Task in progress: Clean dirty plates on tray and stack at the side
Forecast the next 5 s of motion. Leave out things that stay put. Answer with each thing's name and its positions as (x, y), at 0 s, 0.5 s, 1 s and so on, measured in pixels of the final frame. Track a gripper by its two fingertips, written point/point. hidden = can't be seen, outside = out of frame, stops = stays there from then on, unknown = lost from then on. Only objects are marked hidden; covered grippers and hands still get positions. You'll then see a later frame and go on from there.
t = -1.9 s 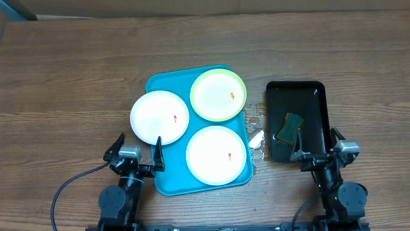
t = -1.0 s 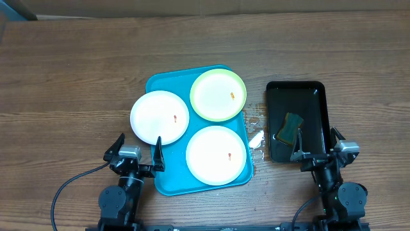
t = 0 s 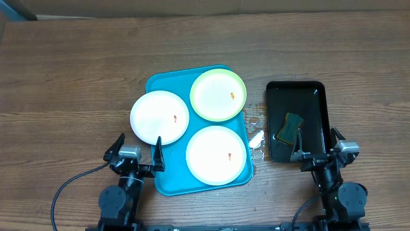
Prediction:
green and yellow sponge: (290, 129) (290, 129) (290, 129) (290, 129) (290, 129) (288, 132) (289, 134) (291, 136) (293, 136) stops
robot's left gripper: (124, 136)/(157, 138) (128, 135)/(160, 138) (132, 126)/(165, 136) (128, 115)/(164, 114) (140, 117)/(174, 117) (140, 116)/(174, 119) (141, 117)/(174, 119) (141, 117)/(174, 119) (141, 118)/(175, 119) (146, 122)/(177, 125) (151, 118)/(182, 127)
robot's right gripper: (299, 130)/(331, 129) (295, 131)/(323, 129) (297, 131)/(326, 130) (284, 85)/(316, 91) (280, 118)/(302, 127) (288, 131)/(288, 131) (281, 119)/(295, 124) (292, 128)/(293, 129) (281, 128)/(300, 135) (297, 141)/(298, 141) (291, 118)/(303, 123)

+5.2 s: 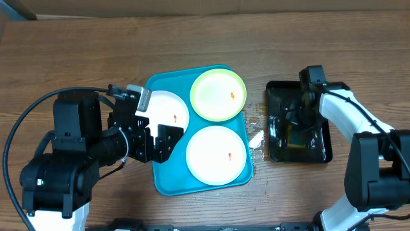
green and yellow sponge: (296, 135) (296, 137) (296, 138) (296, 142) (295, 141) (294, 141) (293, 142) (293, 143) (294, 140) (255, 137) (223, 151)
robot's left gripper: (150, 122)/(181, 132) (148, 126)/(180, 135) (138, 134)/(172, 140) (147, 146)/(174, 147) (162, 152)/(189, 154) (171, 153)/(193, 155) (180, 159)/(187, 159) (185, 158)/(186, 158) stops
robot's right gripper: (296, 124)/(296, 124) (294, 115)/(311, 122) (294, 137)/(298, 138) (296, 140)/(296, 141) (295, 137)/(295, 137) (288, 135)/(299, 139) (291, 139)/(300, 142) (291, 133)/(301, 137) (296, 144)/(296, 144) (259, 127)/(259, 127) (216, 152)/(216, 152)

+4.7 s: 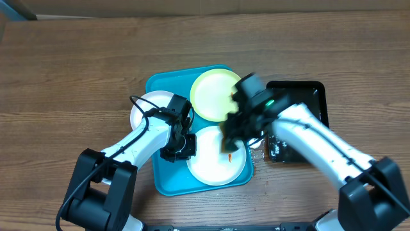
white plate: (216, 155) (216, 155) (216, 155) (220, 157) (217, 157) (215, 155) (219, 144) (237, 129) (264, 110) (286, 94) (287, 88)
green and yellow sponge: (229, 137) (218, 160) (231, 160) (246, 159) (273, 141) (296, 126) (300, 124) (301, 123) (301, 123) (301, 123) hidden
robot's left gripper: (187, 157)/(187, 157) (187, 157)/(187, 157) (187, 157)/(187, 157) (190, 158)/(190, 158) (187, 160)/(188, 160) (184, 154)/(185, 154) (186, 147)/(186, 147) (208, 103)/(208, 103) (248, 93)/(248, 93) (265, 85)/(265, 85) (272, 74)/(273, 74)
robot's right gripper: (227, 136)/(227, 136) (218, 152)/(218, 152) (239, 155)/(239, 155) (249, 157)/(249, 157) (271, 132)/(272, 133) (300, 124)/(308, 129) (297, 113)/(315, 122) (335, 108)/(358, 128) (339, 113)/(362, 134) stops

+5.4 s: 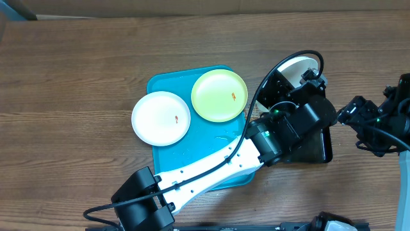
white plate: (288, 84) (288, 84) (283, 88) (194, 97) (85, 107) (87, 129) (92, 134) stops
robot's left gripper: (271, 73)/(271, 73) (271, 73)/(271, 73) (267, 76)/(267, 76) (185, 92)/(185, 92) (52, 128)/(52, 128) (62, 146)/(62, 146) (71, 129)/(83, 116) (126, 119)/(141, 117) (135, 131)/(136, 131) (133, 124)/(146, 124) (126, 123)/(140, 121)
robot's right gripper: (338, 114)/(362, 135) (338, 114)/(362, 135) (338, 114)/(362, 135) (338, 114)/(362, 135) (339, 114)/(362, 135) (338, 114)/(362, 135) (338, 114)/(362, 135) (338, 113)/(362, 135) (338, 113)/(362, 135) (319, 109)/(343, 126) (307, 112)/(332, 126)

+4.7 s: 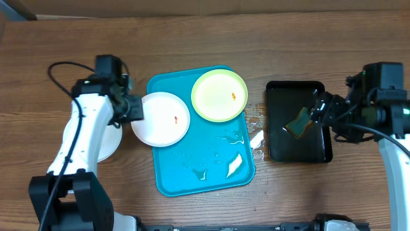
pinkish white plate: (160, 119) (164, 125) (168, 131) (184, 143) (188, 146) stops
green and yellow sponge: (301, 123) (301, 123) (301, 123) (301, 123) (301, 123) (300, 130) (301, 134) (303, 137) (302, 139) (300, 140) (297, 141)
robot's left gripper: (119, 117)/(138, 114) (130, 125)/(141, 124) (138, 131)/(139, 131) (159, 144)/(159, 144) (154, 151)/(166, 150) (154, 128)/(168, 128) (154, 126)/(170, 126) (154, 127)/(171, 127) stops
robot's right gripper: (307, 111)/(333, 125) (306, 113)/(332, 127) (306, 113)/(332, 127) (304, 107)/(330, 121) (297, 110)/(313, 118) (303, 127)/(303, 128) (295, 124)/(311, 130) (304, 143)/(304, 143) (299, 118)/(314, 124) (309, 129)/(310, 130) (294, 124)/(311, 130)

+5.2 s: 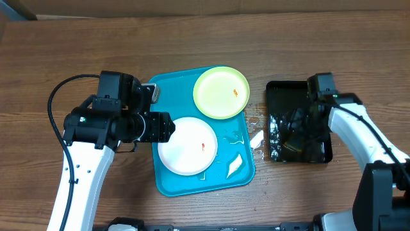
green and yellow sponge: (295, 142) (296, 144) (297, 147) (297, 147) (297, 147) (297, 147) (293, 140) (255, 132) (201, 144) (197, 152) (209, 150)
robot's left gripper: (152, 128)/(173, 128) (142, 131)/(167, 132) (152, 145)/(166, 144) (151, 147)/(161, 147) (159, 152)/(159, 152) (160, 152)/(160, 152) (160, 152)/(160, 152) (160, 152)/(160, 152) (161, 151)/(161, 151) stops
robot's right gripper: (292, 126)/(309, 133) (298, 140)/(298, 141) (295, 137)/(307, 143) (295, 140)/(308, 146) (294, 139)/(308, 145) (296, 137)/(301, 140) (301, 138)/(301, 138) (250, 123)/(250, 123) (195, 139)/(195, 139) (198, 148)/(198, 148) (218, 144)/(218, 144)

